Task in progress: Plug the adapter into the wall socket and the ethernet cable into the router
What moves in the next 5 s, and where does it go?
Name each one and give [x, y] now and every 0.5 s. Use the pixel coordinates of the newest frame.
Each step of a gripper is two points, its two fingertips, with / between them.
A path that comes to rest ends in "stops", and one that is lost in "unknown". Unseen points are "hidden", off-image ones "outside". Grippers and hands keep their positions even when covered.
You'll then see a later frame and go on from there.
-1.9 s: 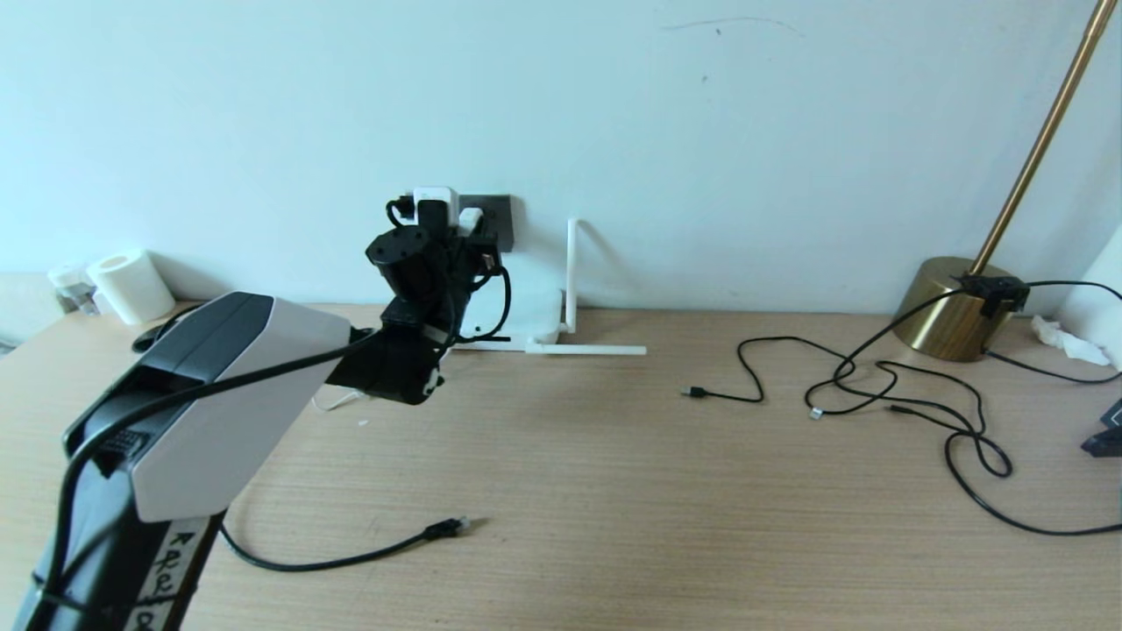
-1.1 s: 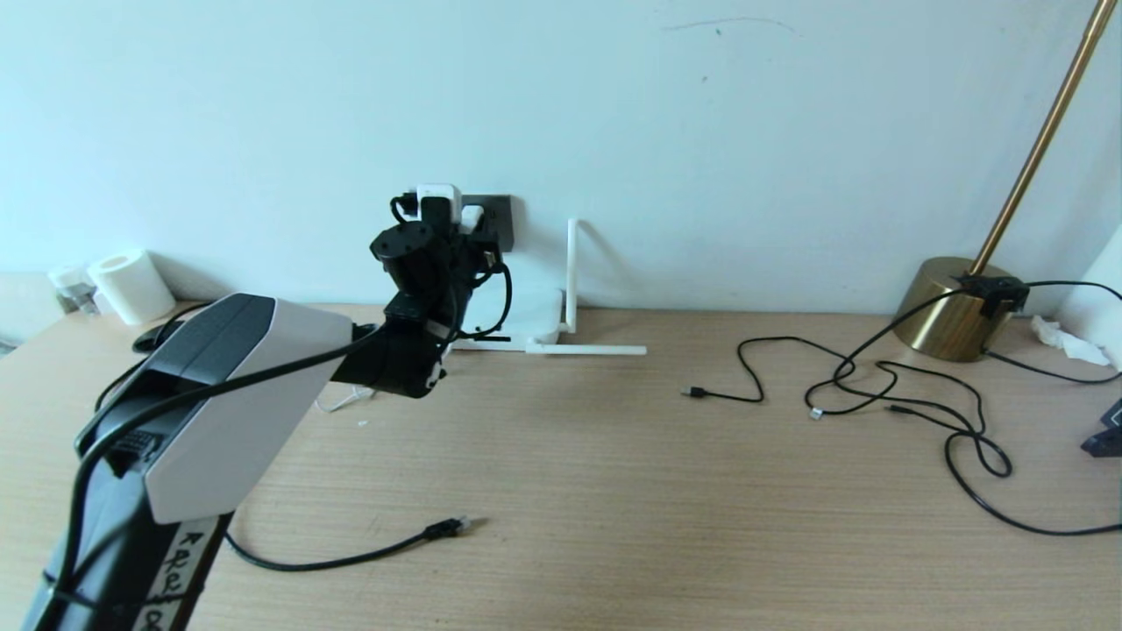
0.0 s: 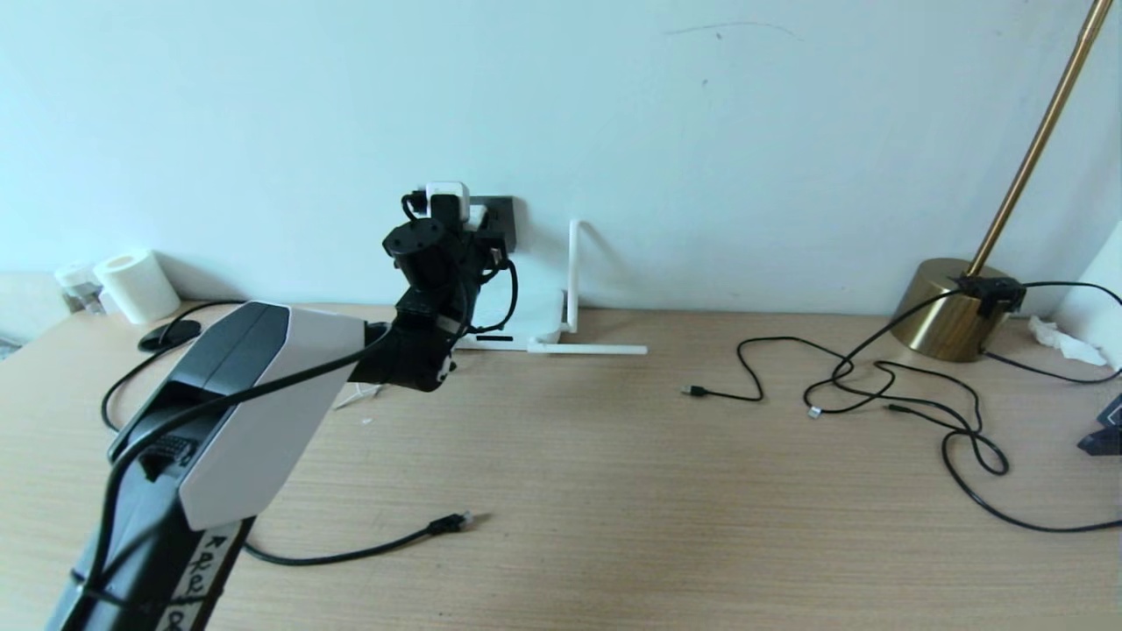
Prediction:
left gripper: [458, 230]/[489, 231] [458, 230]/[489, 231] [458, 230]/[489, 232] [458, 231]/[489, 233] [452, 230]/[495, 231] [439, 229]/[501, 229] [404, 271]/[470, 290] [350, 351]/[411, 407] [309, 426]/[364, 514] [350, 467]/[397, 560] [390, 502]/[429, 596]

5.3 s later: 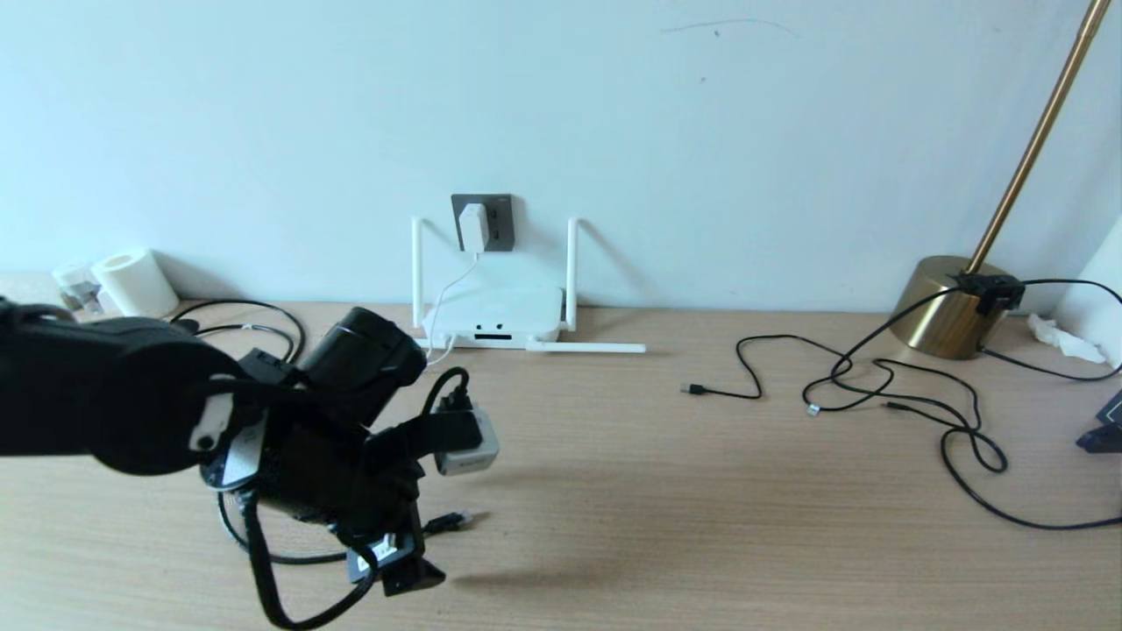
black ethernet cable: [260, 429] [260, 429] [260, 429] [260, 429] [260, 429] [280, 411] [304, 390] [329, 371] [370, 384] [410, 397] [434, 404]
left gripper: [409, 496]/[445, 577] [411, 488]/[439, 556] [426, 493]/[449, 549] [436, 502]/[451, 542] [450, 511]/[457, 525] [494, 457]/[499, 468] [542, 393]/[546, 404] [592, 336]/[595, 348] [660, 377]/[664, 390] [728, 416]/[731, 430] [784, 427]/[784, 445]
right gripper: [1096, 415]/[1075, 442] [1096, 415]/[1075, 442] [1096, 415]/[1075, 442] [1096, 415]/[1075, 442] [1096, 415]/[1075, 442] [1096, 415]/[1075, 442] [1096, 415]/[1075, 442] [1091, 415]/[1070, 441] [1019, 408]/[1004, 436] [947, 401]/[937, 432] [871, 393]/[867, 436]

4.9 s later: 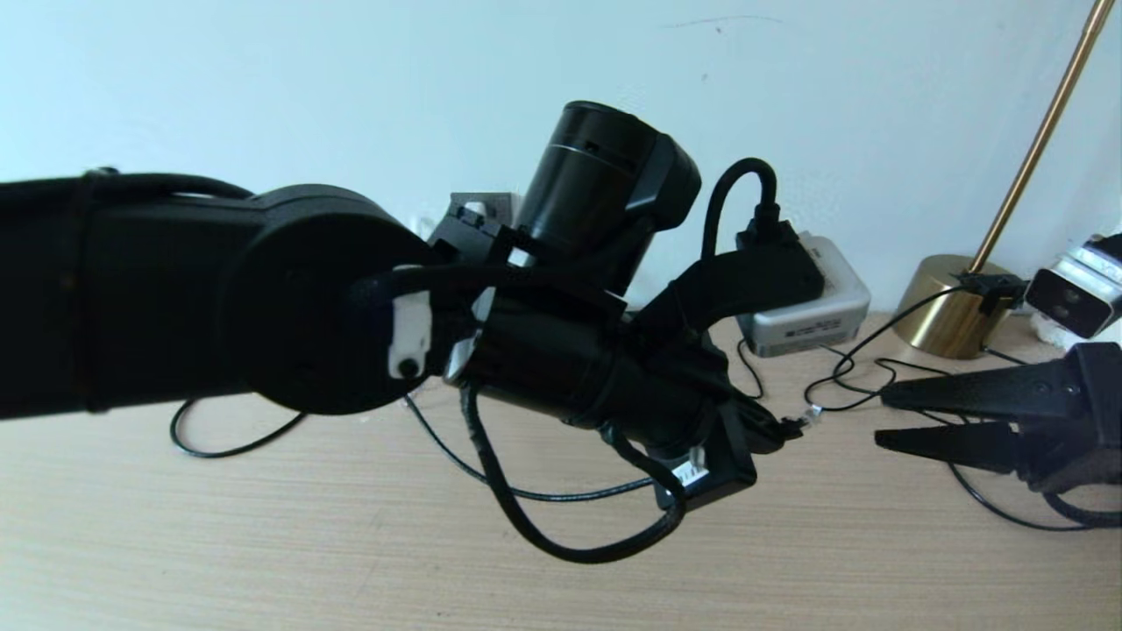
black ethernet cable: [433, 403] [439, 406] [438, 405] [438, 405] [438, 403] [439, 406] [444, 402] [451, 393] [461, 379] stops
left gripper: [782, 426]/[782, 443] [790, 430]/[789, 446] [789, 425]/[788, 441] [789, 425]/[788, 441] [787, 422]/[786, 439] [780, 410]/[797, 458] [749, 366]/[798, 448] [713, 304]/[792, 419] [764, 195]/[812, 376] [812, 191]/[848, 390] [820, 268]/[863, 459]
right gripper: [880, 394]/[875, 436] [819, 394]/[826, 440] [791, 409]/[807, 450] [791, 414]/[803, 446] [794, 421]/[797, 439] [794, 422]/[796, 436] [809, 410]/[810, 425] [832, 388]/[832, 404] [861, 331]/[861, 348] stops

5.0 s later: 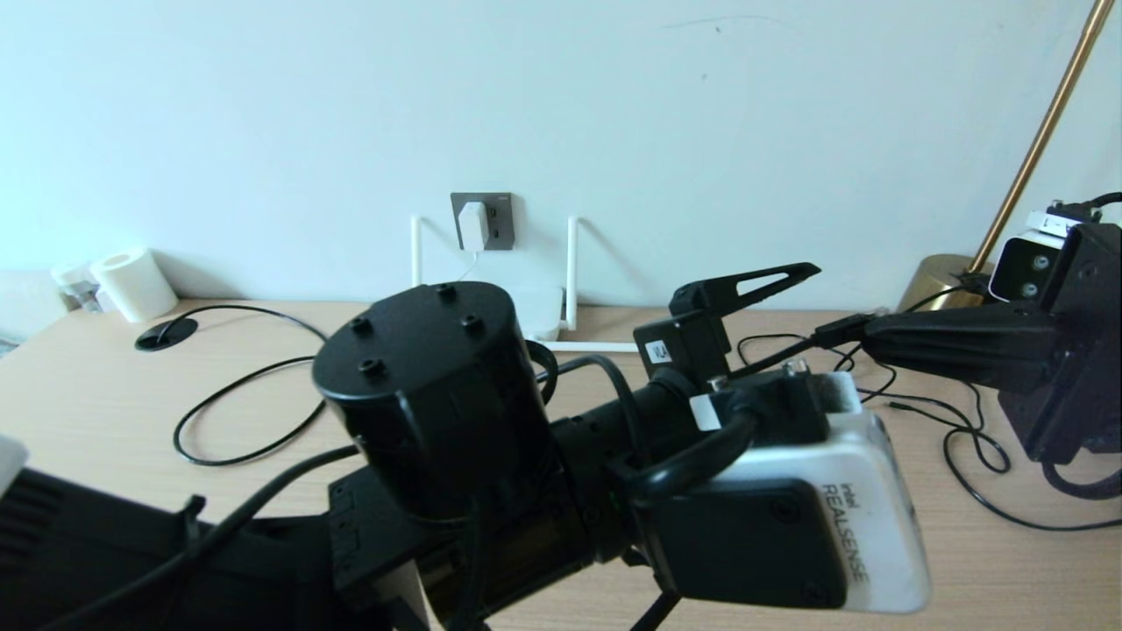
black ethernet cable: [465, 382] [474, 383] [477, 384] [477, 384] [477, 384] [478, 387] [455, 393] [400, 398] [345, 404] [316, 409] [318, 415]
left gripper: [820, 268]/[863, 459] [822, 238]/[866, 427] [818, 239]/[863, 422] [831, 273]/[862, 395] [854, 328]/[861, 349] [855, 334]/[862, 355] [800, 344]/[808, 362] [670, 349]/[679, 360] [539, 353]/[551, 359] [472, 359]/[485, 361] [478, 367]/[490, 369]
right gripper: [864, 328]/[864, 345] [881, 333]/[881, 350] [885, 335]/[885, 352] [885, 335]/[885, 353] [885, 337]/[885, 354] [905, 320]/[887, 374] [952, 312]/[914, 402] [1009, 353]/[978, 418] [1067, 394]/[1042, 433] [1097, 415]/[1076, 442] [1097, 415]/[1076, 442]

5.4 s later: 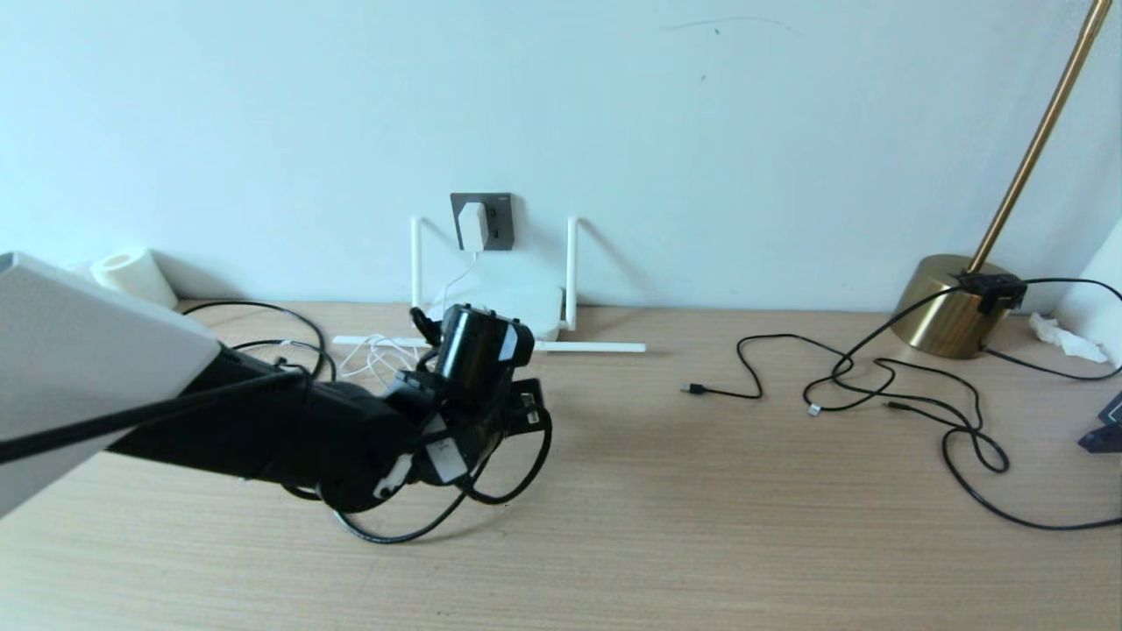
black ethernet cable: [319, 419] [307, 403] [303, 403] [298, 398] [292, 394] [291, 392] [289, 391] [288, 388] [284, 384] stops
left gripper: [482, 373]/[494, 375] [477, 363]/[489, 365] [472, 366]/[484, 368] [473, 363]/[486, 364] [474, 359]/[487, 360] [470, 354]/[482, 356] [466, 350]/[479, 352] stops

